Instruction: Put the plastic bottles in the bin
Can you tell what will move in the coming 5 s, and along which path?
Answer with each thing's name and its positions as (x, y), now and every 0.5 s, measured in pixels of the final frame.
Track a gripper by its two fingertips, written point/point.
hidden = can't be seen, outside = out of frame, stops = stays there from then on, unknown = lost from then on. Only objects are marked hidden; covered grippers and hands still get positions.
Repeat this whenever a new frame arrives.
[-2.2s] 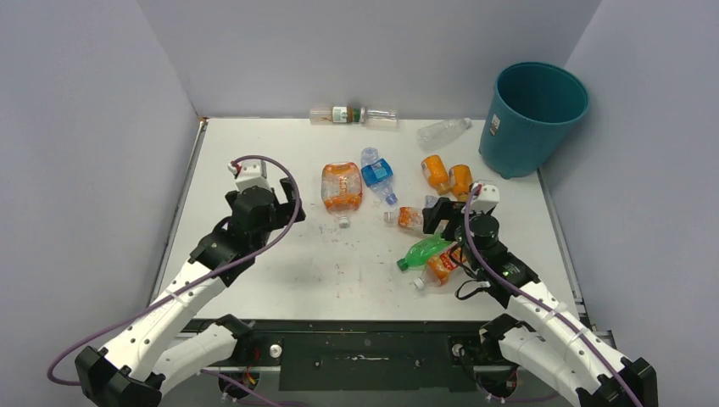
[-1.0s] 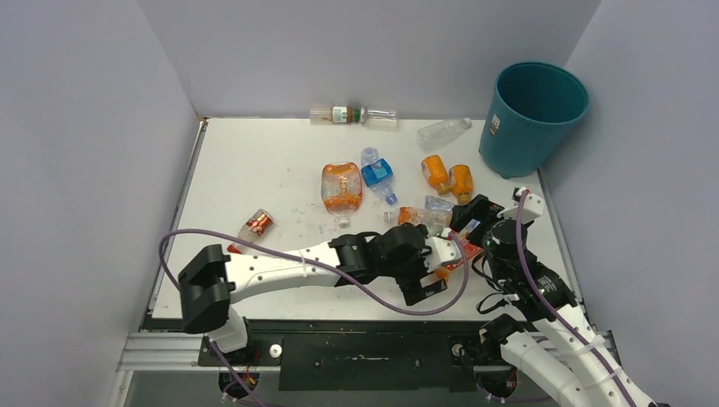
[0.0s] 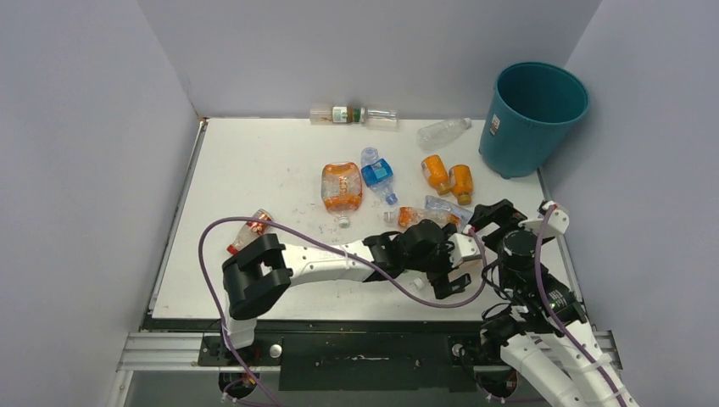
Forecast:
large orange-label bottle: (452, 259) (456, 253) (460, 259) (460, 259) (452, 245) (395, 204) (335, 163) (337, 161) (337, 162) (352, 160) (382, 167)
robot's left gripper: (453, 254)/(463, 287) (423, 230)/(443, 258) (435, 241)/(451, 268) (447, 250)/(460, 278) (436, 259)/(444, 279) (374, 186)/(389, 196) (339, 178)/(344, 178) (341, 178)/(342, 178) (342, 181)/(343, 183) (337, 185)/(347, 192) (303, 181)/(335, 216)
robot's right gripper: (478, 207)/(506, 226) (472, 208)/(499, 226) (484, 195)/(504, 207) (480, 195)/(499, 205) (479, 194)/(499, 205) (471, 178)/(496, 184) (366, 243)/(386, 234) (342, 240)/(363, 224) (337, 227)/(356, 213) (337, 221)/(343, 216) (386, 209)/(395, 207)

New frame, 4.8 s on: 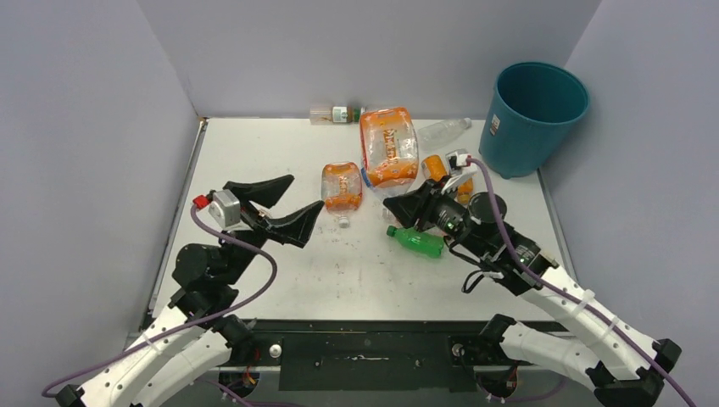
large orange-label bottle: (389, 152) (368, 200) (362, 216) (359, 218) (355, 219) (351, 219) (358, 232) (358, 237) (387, 198) (450, 113) (501, 62)
robot's left gripper: (295, 176)/(324, 200) (339, 204)/(349, 236) (352, 206)/(350, 232) (360, 208)/(360, 222) (354, 216)/(362, 236) (346, 215)/(356, 233) (356, 231)/(363, 248) (355, 235)/(361, 252) (349, 227)/(362, 259) (310, 198)/(337, 224) (301, 194)/(331, 214)
robot's right gripper: (385, 201)/(394, 198) (377, 243)/(386, 242) (378, 252)/(386, 251) (375, 257)/(395, 253) (400, 209)/(429, 201) (384, 201)/(411, 183) (347, 200)/(374, 177) (339, 199)/(359, 183) (349, 201)/(358, 194) (473, 81)/(485, 87) (528, 37)/(537, 47)

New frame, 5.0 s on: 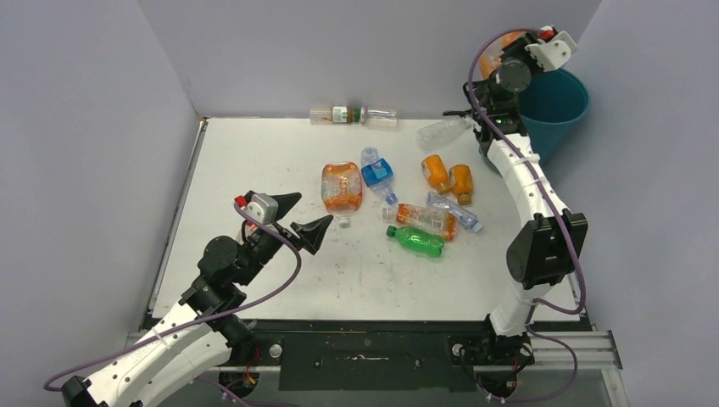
large orange-label bottle: (504, 58) (524, 87) (521, 99) (531, 109) hidden hidden hidden hidden hidden hidden hidden
green bottle: (417, 241) (417, 241) (417, 241) (417, 241) (417, 241) (417, 241) (420, 249) (407, 253) (403, 254) (391, 243) (381, 235)
robot's left gripper: (301, 194)/(331, 214) (298, 193)/(329, 213) (304, 195)/(335, 216) (305, 195)/(335, 217) (307, 198)/(337, 219) (312, 203)/(342, 223) (319, 207)/(347, 230) (321, 208)/(349, 232) (323, 211)/(350, 235) (329, 200)/(347, 220) (359, 223)/(363, 243)
robot's right gripper: (537, 35)/(546, 46) (539, 57)/(548, 65) (530, 60)/(544, 71) (513, 57)/(538, 73) (431, 131)/(466, 141) (418, 218)/(449, 222) (404, 242)/(434, 241) (392, 260)/(422, 255) (392, 266)/(411, 263) (374, 252)/(388, 240) (369, 261)/(378, 245)

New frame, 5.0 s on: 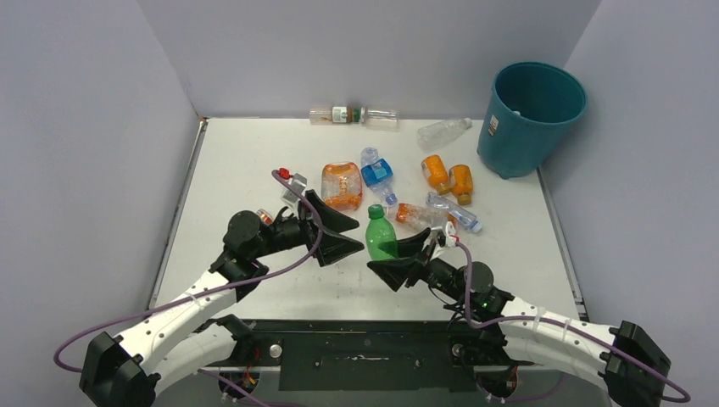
green bottle: (381, 235) (363, 248) (358, 250) (353, 247) (359, 266) (359, 265) (365, 247) hidden hidden hidden hidden
robot's left gripper: (359, 223)/(363, 244) (367, 237)/(371, 256) (369, 244)/(371, 258) (359, 231)/(364, 247) (369, 252)/(374, 270) (366, 250)/(372, 267) (360, 241)/(371, 270) (341, 223)/(359, 250) (343, 225)/(362, 249) stops
robot's right gripper: (369, 261)/(378, 245) (350, 274)/(357, 256) (341, 272)/(355, 244) (364, 258)/(386, 236) (352, 228)/(379, 204) (342, 240)/(362, 222) (349, 234)/(359, 227) (460, 79)/(476, 82) (508, 62)/(522, 67) (526, 59)/(538, 64) (500, 70)/(523, 78)

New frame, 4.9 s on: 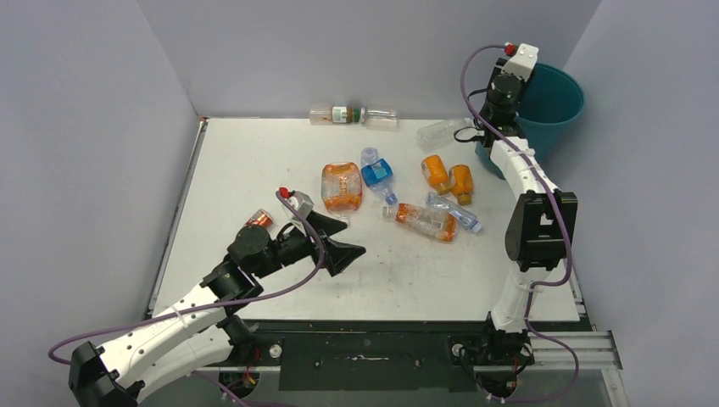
large orange-label bottle: (342, 190) (342, 190) (342, 190) (342, 190) (342, 190) (342, 190) (342, 190) (342, 189) (341, 183) (337, 168) (355, 196)
robot's left gripper: (347, 224)/(364, 247) (347, 224)/(365, 247) (329, 214)/(353, 230) (273, 206)/(309, 203) (238, 232)/(270, 221) (243, 226)/(276, 222) (315, 216)/(346, 216) (330, 217)/(349, 215) (336, 219)/(345, 218) (312, 189)/(322, 192) (327, 212)/(334, 222)
robot's right gripper: (507, 74)/(519, 78) (492, 71)/(522, 81) (431, 76)/(468, 83) (390, 195)/(414, 197) (360, 241)/(383, 236) (369, 241)/(393, 236) (380, 236)/(406, 232) (386, 237)/(412, 232) (393, 234)/(421, 233) (395, 216)/(423, 211) (397, 206)/(423, 193)

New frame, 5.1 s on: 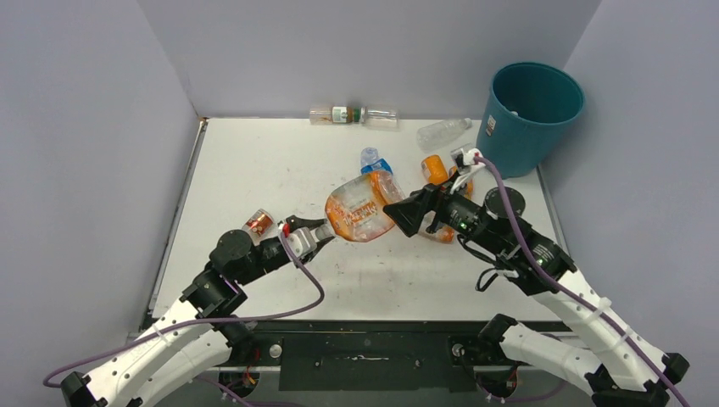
large orange-label bottle: (362, 208) (367, 218) (366, 215) (386, 196) (390, 198) (391, 203) (387, 206) (381, 207) (375, 214) (370, 225) (365, 236)
robot's left gripper: (328, 222)/(334, 233) (332, 229)/(337, 241) (328, 220)/(341, 244) (321, 204)/(345, 234) (351, 202)/(354, 228) (368, 202)/(373, 237) (372, 203)/(378, 232) (379, 216)/(381, 226) (350, 193)/(355, 203) (353, 211)/(359, 220) (356, 236)/(360, 245)
robot's right gripper: (385, 206)/(411, 193) (369, 211)/(389, 202) (369, 216)/(381, 210) (397, 190)/(407, 178) (397, 203)/(398, 187) (386, 218)/(388, 202) (391, 216)/(392, 201) (388, 216)/(389, 202) (399, 206)/(414, 195) (404, 185)/(437, 169) (354, 210)/(384, 191)

